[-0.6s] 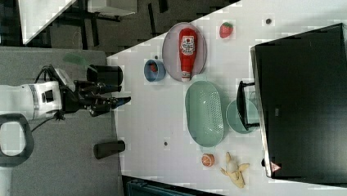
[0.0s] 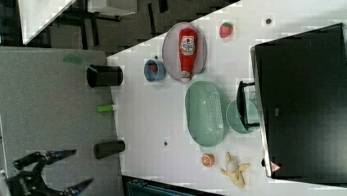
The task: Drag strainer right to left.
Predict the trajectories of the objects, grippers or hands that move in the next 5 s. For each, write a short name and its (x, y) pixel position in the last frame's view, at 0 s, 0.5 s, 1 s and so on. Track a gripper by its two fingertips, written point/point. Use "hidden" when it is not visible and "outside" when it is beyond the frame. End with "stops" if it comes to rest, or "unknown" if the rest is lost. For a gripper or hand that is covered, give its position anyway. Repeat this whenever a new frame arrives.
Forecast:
green oval strainer: (205, 113) (205, 113) (205, 113) (205, 113) (202, 114) (195, 115) (183, 116) (171, 117) (164, 121) (158, 123) (151, 122)
black robot gripper: (76, 151)/(93, 179) (123, 134)/(135, 160) (169, 117)/(176, 140) (203, 104)/(206, 125) (200, 108)/(203, 128) (193, 110)/(196, 130) (180, 110)/(182, 129) (167, 111)/(169, 129) (162, 115)/(163, 133) (157, 115)/(158, 134) (150, 115)/(151, 133)

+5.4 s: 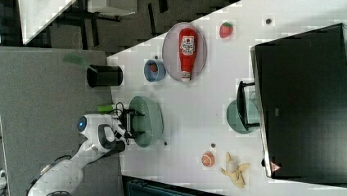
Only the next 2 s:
black robot gripper: (144, 115)/(145, 132) (139, 115)/(142, 131) (134, 111)/(140, 129) (127, 97)/(145, 123) (124, 90)/(147, 119)

